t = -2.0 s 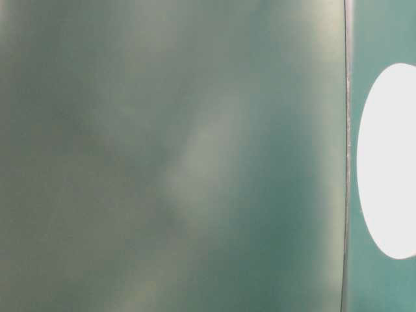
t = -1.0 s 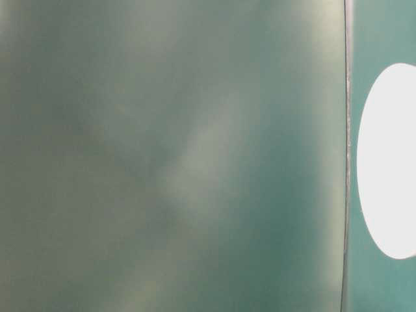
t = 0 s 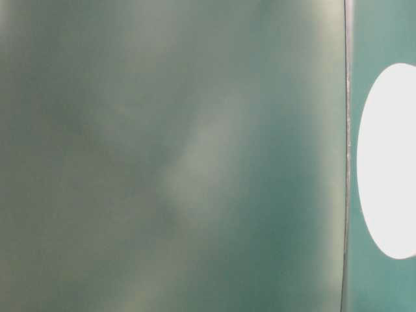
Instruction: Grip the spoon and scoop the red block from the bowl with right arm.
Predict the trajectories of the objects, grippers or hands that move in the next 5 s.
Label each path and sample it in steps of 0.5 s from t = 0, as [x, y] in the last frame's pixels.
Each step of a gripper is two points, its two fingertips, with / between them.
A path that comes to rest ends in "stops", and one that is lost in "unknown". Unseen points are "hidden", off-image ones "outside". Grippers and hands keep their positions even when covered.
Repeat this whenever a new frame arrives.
red plastic spoon: hidden hidden [310, 29] [288, 54] [324, 73] [359, 91] [382, 90] [392, 98] [389, 130] [385, 160] [379, 174]
black robot gripper: outside outside outside outside outside [300, 53]/[297, 60] [324, 61]/[322, 66] [342, 76]/[339, 80] [339, 105]/[339, 108] [336, 132]/[337, 134] [329, 143]/[331, 145]

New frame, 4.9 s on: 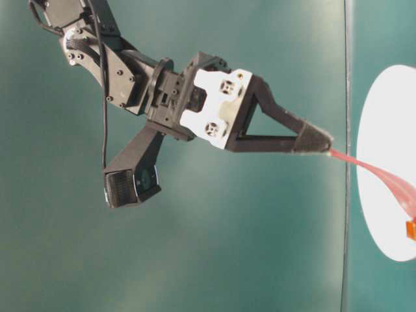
red plastic spoon: [380, 174] [378, 170] [377, 166] [378, 170] [383, 177] [384, 171] [384, 165] [366, 151] [338, 136] [294, 135] [280, 136]
small red-orange block: [413, 229] [410, 231] [407, 233] [406, 237] [406, 240] [401, 226] [396, 210] [374, 194] [343, 179] [295, 177] [280, 178]
black robot gripper: [330, 145]/[332, 147] [327, 135]/[329, 136] [324, 124]/[326, 125] [327, 126]/[329, 127] [333, 131]/[335, 131] [337, 122]/[340, 122] [341, 113]/[344, 114] [328, 95]/[331, 95] [305, 76]/[308, 75] [259, 71]/[266, 69] [245, 72]/[253, 69]

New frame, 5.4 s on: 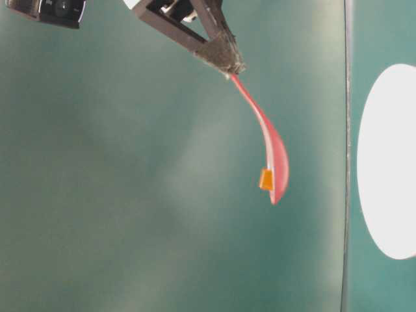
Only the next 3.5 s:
red plastic spoon: [269, 136] [258, 142] [250, 146] [254, 144] [260, 141] [263, 139] stops
small red-orange block: [268, 179] [255, 185] [246, 189] [250, 187] [257, 185] [260, 183] stops
black robot gripper: [233, 72]/[242, 69] [225, 77]/[234, 74] [218, 81]/[227, 79] [220, 80]/[229, 77] [225, 77]/[234, 74] [228, 75]/[236, 72] stops

